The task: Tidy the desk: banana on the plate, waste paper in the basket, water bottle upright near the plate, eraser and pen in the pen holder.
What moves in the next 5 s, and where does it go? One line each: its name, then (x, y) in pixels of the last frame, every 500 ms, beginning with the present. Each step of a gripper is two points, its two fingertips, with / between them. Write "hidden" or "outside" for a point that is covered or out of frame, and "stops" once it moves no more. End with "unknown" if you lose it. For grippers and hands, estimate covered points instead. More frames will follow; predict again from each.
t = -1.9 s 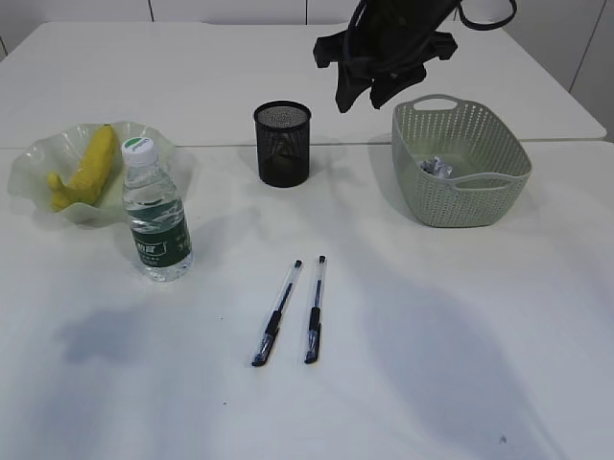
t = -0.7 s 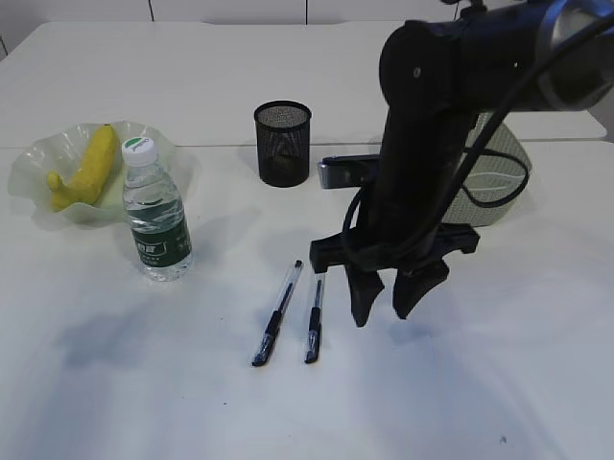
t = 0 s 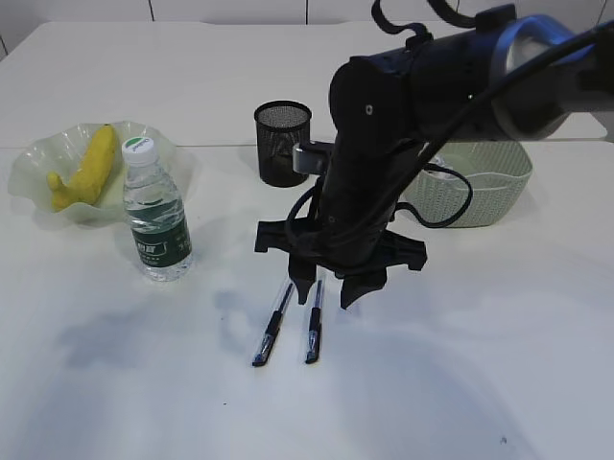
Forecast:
clear pen with black grip: (317, 310) (317, 310) (317, 310) (317, 310) (319, 310) (319, 310) (323, 310) (338, 282) (358, 255) (372, 197) (359, 176)
robot's left gripper: outside outside outside outside outside outside outside outside outside outside (7, 249)/(51, 232)
robot's right gripper: (302, 299)/(338, 301) (293, 317)/(327, 319) (299, 341)/(333, 341) (301, 352)/(334, 352) (306, 352)/(330, 352) (314, 352)/(321, 352) (327, 357)/(334, 356) (344, 324)/(351, 322) (375, 302)/(382, 299) (396, 253)/(404, 250) (383, 238)/(392, 236)

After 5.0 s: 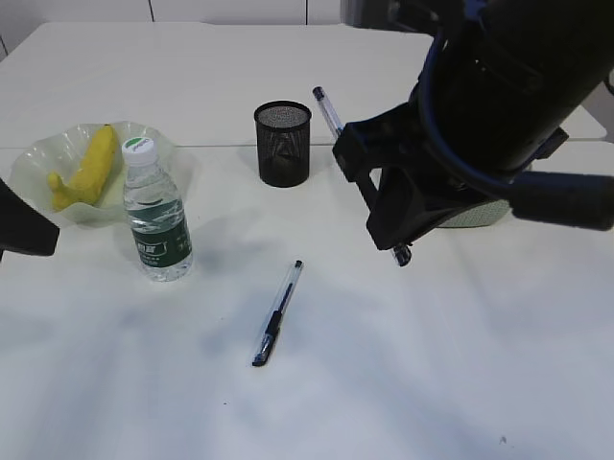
clear pen with black grip: (360, 176) (352, 178) (344, 180) (329, 190) (327, 189) (312, 171) (295, 175) (261, 178) (242, 178) (236, 171) (231, 160)
robot's left gripper: (2, 254)/(47, 238) (87, 208)/(113, 222) (106, 165)/(126, 197) (167, 133)/(187, 142) (215, 126)/(231, 107) (257, 159)/(276, 134) (259, 162)/(279, 136) (259, 162)/(279, 136) (260, 161)/(278, 138) (266, 158)/(278, 142) (266, 157)/(278, 142)
robot's right gripper: (383, 238)/(392, 236) (371, 243)/(380, 241) (371, 243)/(379, 241) (359, 256)/(367, 253) (359, 255)/(367, 251) (343, 239)/(351, 236) (322, 245)/(331, 243) (286, 249)/(296, 248) (261, 251)/(271, 251) (254, 246)/(264, 245) (247, 234)/(257, 234)

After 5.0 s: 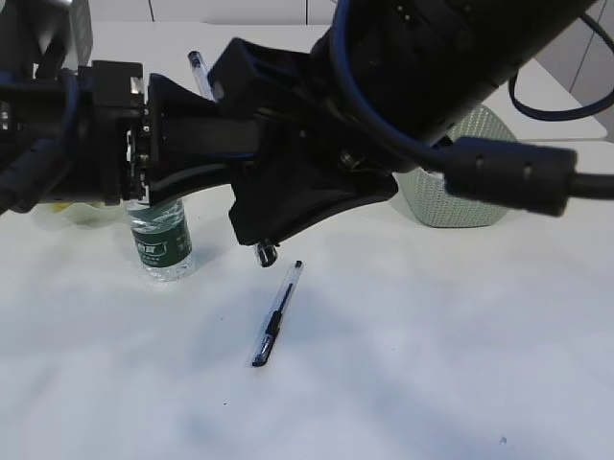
clear pen with black grip: (230, 159) (230, 150) (230, 139) (231, 140) (240, 127) (219, 121) (199, 114) (181, 106) (175, 50) (166, 50) (175, 59)
robot's left gripper: (266, 157)/(278, 142) (270, 148)/(275, 140) (272, 138)/(274, 135) (272, 138)/(273, 136) (277, 129)/(278, 126) (240, 139)/(242, 137) (230, 126)/(231, 124) (209, 91)/(211, 89) (199, 20)/(200, 17) (177, 23)/(178, 20) (173, 26)/(174, 23)
robot's right gripper: (247, 233)/(257, 233) (244, 229)/(254, 229) (241, 226)/(252, 226) (248, 227)/(258, 227) (277, 210)/(287, 210) (329, 223)/(358, 216) (341, 217)/(374, 208) (391, 180)/(424, 170) stops

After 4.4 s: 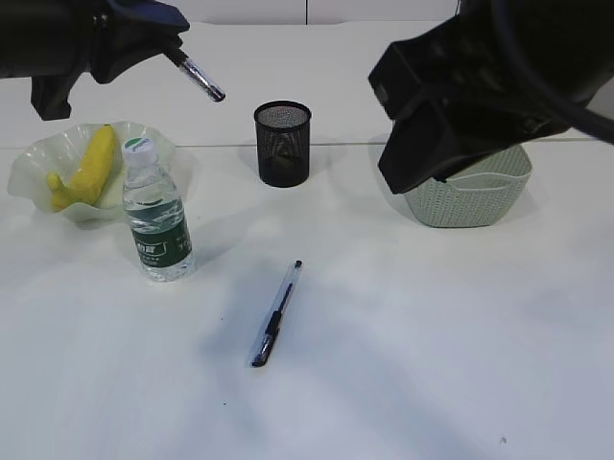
clear pen with black grip: (164, 48) (173, 57) (183, 66) (208, 77) (248, 62) (279, 52) (283, 65) (288, 77) (291, 75) (294, 69) (296, 63)
robot's left gripper: (179, 23)/(180, 20) (173, 26)/(174, 22) (173, 26)/(174, 23) (227, 68)/(228, 65) (276, 41)/(277, 38) (301, 44)/(301, 41) (312, 64)/(312, 61) (312, 76)/(313, 73) (305, 80)/(305, 77) (308, 68)/(308, 66) (319, 60)/(319, 57)
robot's right gripper: (394, 180)/(427, 170) (394, 180)/(427, 170) (394, 180)/(427, 170) (394, 180)/(428, 170) (394, 180)/(428, 170) (395, 180)/(429, 170) (398, 178)/(432, 167) (401, 177)/(434, 166) (404, 175)/(438, 164) (410, 172)/(443, 160) (410, 172)/(443, 160)

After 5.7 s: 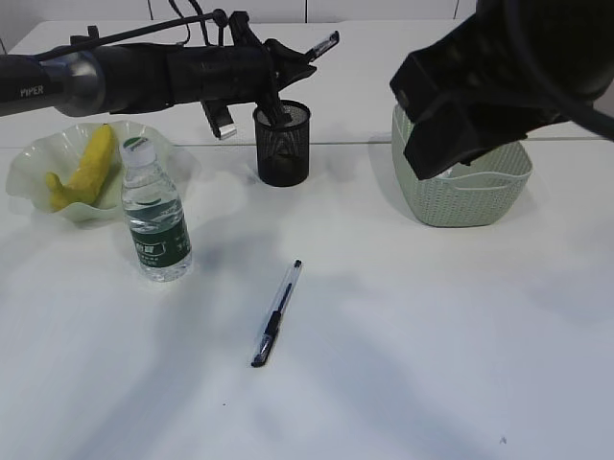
clear pen with black grip: (298, 65) (298, 64) (297, 69) (288, 120) (282, 141) stops
robot's left gripper: (321, 63)/(320, 61) (320, 63)/(319, 61) (319, 65)/(315, 58) (321, 69)/(313, 53) (324, 70)/(317, 52) (337, 71)/(335, 50) (318, 120)/(325, 102) (297, 150)/(307, 137) (272, 125)/(285, 116) (230, 98)/(245, 93) (157, 52)/(176, 50)

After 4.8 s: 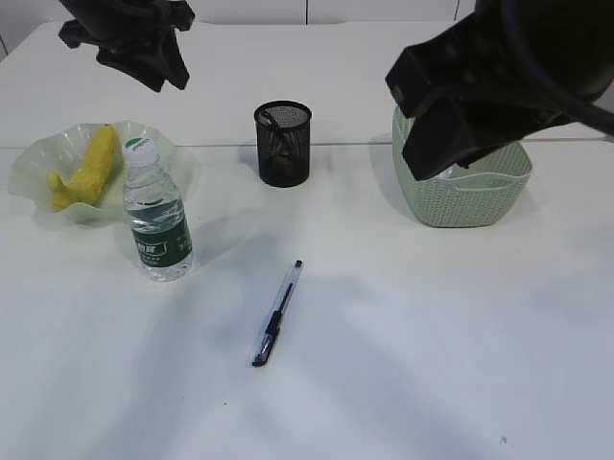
robot's left gripper: (177, 78)/(195, 75) (119, 40)/(140, 39) outside/(1, 48) outside outside outside outside outside stops
robot's right gripper: (419, 166)/(452, 154) (398, 175)/(435, 169) (390, 179)/(429, 179) (335, 255)/(372, 254) (302, 288)/(335, 287) (278, 322)/(308, 320) (246, 326)/(275, 329) (235, 339)/(274, 346) (245, 356)/(282, 362) (251, 344)/(286, 350) (250, 340)/(286, 347)

